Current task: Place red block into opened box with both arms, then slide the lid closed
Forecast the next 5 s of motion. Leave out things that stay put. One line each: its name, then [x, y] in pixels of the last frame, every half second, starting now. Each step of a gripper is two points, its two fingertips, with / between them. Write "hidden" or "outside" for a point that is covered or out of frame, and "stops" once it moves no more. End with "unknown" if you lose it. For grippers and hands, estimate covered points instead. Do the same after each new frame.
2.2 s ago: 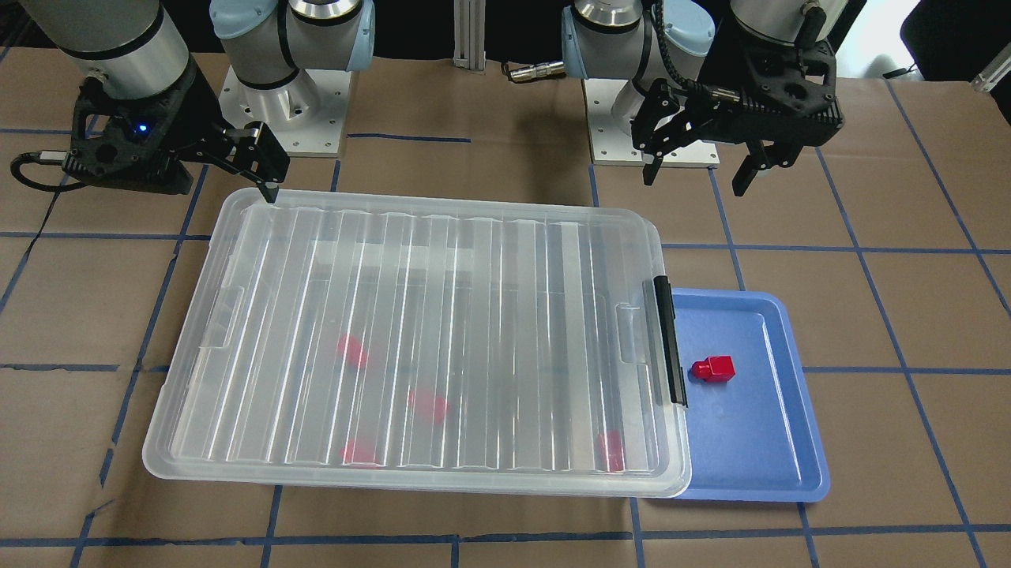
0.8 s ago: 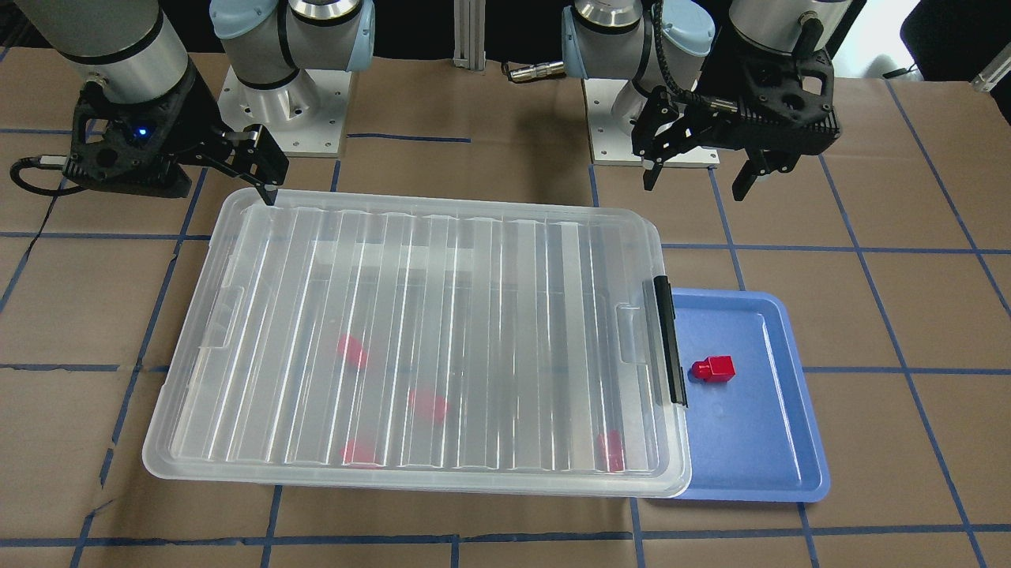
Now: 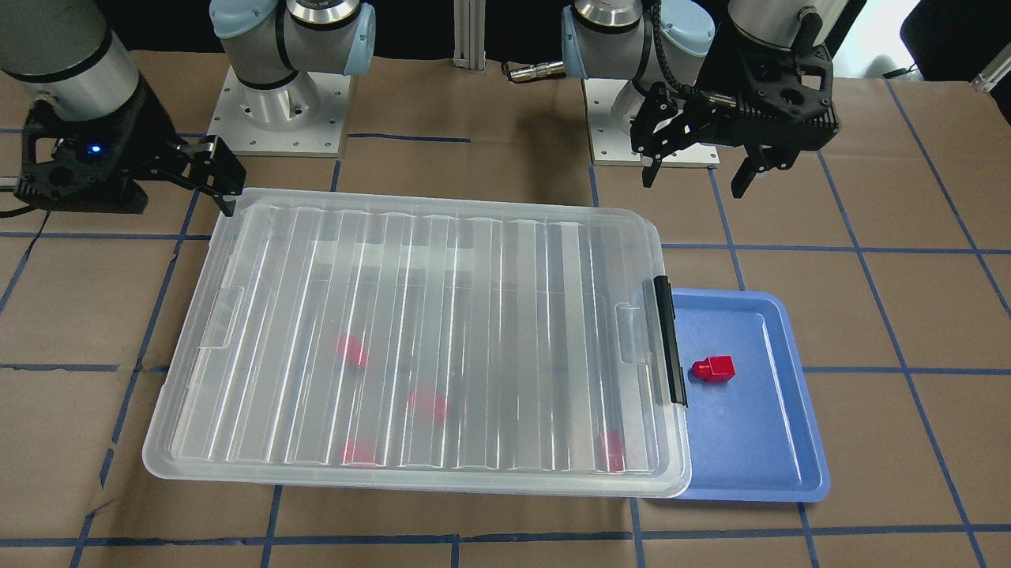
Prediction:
clear plastic lid: [428, 334] [428, 334] [428, 334] [417, 334] [396, 333] [364, 332] [332, 331] [302, 329] [272, 327] [248, 325] [248, 325]
robot's left gripper: [730, 193]/[649, 182] [731, 189]/[649, 177] [732, 189]/[650, 177] [733, 190]/[650, 177] [740, 199]/[657, 180] [748, 213]/[667, 182] [753, 242]/[691, 191] [744, 298]/[712, 239] [756, 339]/[742, 280] [750, 367]/[739, 310] [730, 385]/[721, 332]
robot's right gripper: [231, 208]/[148, 205] [184, 240]/[102, 243] [207, 291]/[134, 293] [216, 300]/[146, 302] [188, 301]/[117, 305] [148, 304]/[75, 309] [122, 304]/[47, 309] [82, 300]/[6, 306] [40, 290]/outside [16, 285]/outside [28, 267]/outside

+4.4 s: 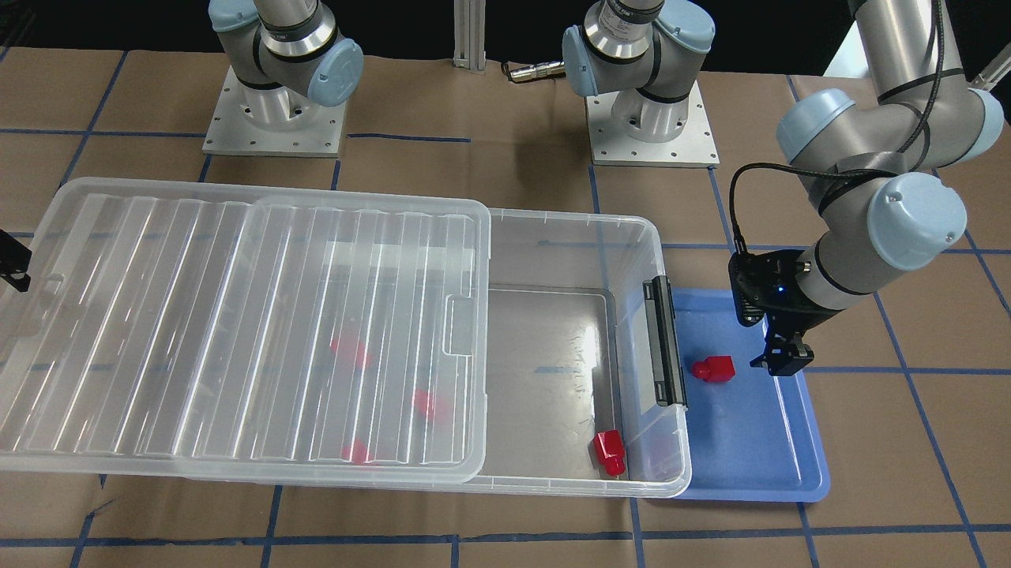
red block: [712, 369] [712, 369] [712, 369] [721, 364] [724, 350] [712, 313] [667, 295] [595, 292] [567, 322] [547, 352] [542, 361]
robot's left gripper: [753, 362]/[742, 305] [733, 383]/[723, 330] [721, 385]/[714, 340] [721, 378]/[717, 355] [740, 358]/[737, 336] [745, 310]/[741, 288] [665, 300]/[662, 277] [600, 298]/[595, 274] [576, 343]/[572, 321] [554, 360]/[552, 339] [548, 370]/[547, 349]
robot's right gripper: [21, 286]/outside [16, 272]/outside [120, 250]/[38, 235] [263, 224]/[182, 209] [298, 194]/[218, 183] [296, 192]/[215, 180] [292, 188]/[209, 177] [292, 190]/[210, 179] [294, 194]/[213, 183] [288, 196]/[206, 184] [269, 200]/[189, 187]

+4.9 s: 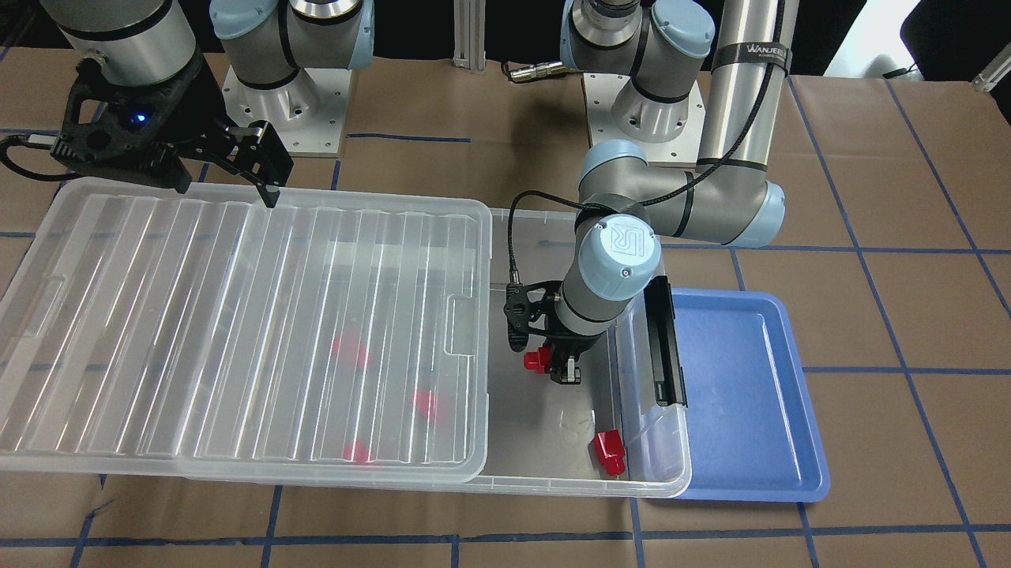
clear plastic lid: [248, 325] [248, 325] [248, 325] [248, 325] [248, 325] [248, 325] [248, 325] [248, 325] [271, 327] [299, 328] [336, 329]
robot's left gripper: [548, 369]/[547, 348] [551, 376]/[548, 338] [571, 321]/[565, 262] [603, 239]/[583, 174] [638, 213]/[592, 154] [680, 205]/[614, 160] [689, 208]/[609, 185] [695, 214]/[614, 196] stops
robot's right gripper: [271, 200]/[190, 186] [264, 202]/[183, 187] [250, 206]/[169, 193] [140, 231]/[55, 226] [6, 265]/outside outside outside [13, 279]/outside [45, 277]/outside [74, 283]/[7, 279] [112, 291]/[45, 289]

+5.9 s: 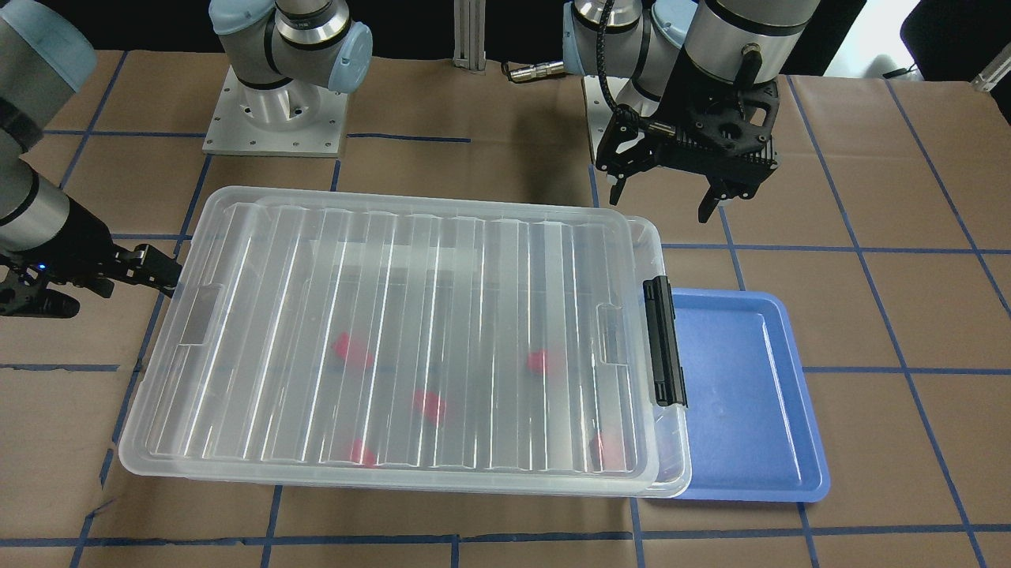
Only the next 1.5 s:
clear plastic lid: [404, 331] [412, 332] [420, 333] [428, 334]
robot's right gripper: [175, 292]/[112, 290] [193, 293]/[129, 291] [169, 269]/[96, 265] [237, 223]/[157, 212]

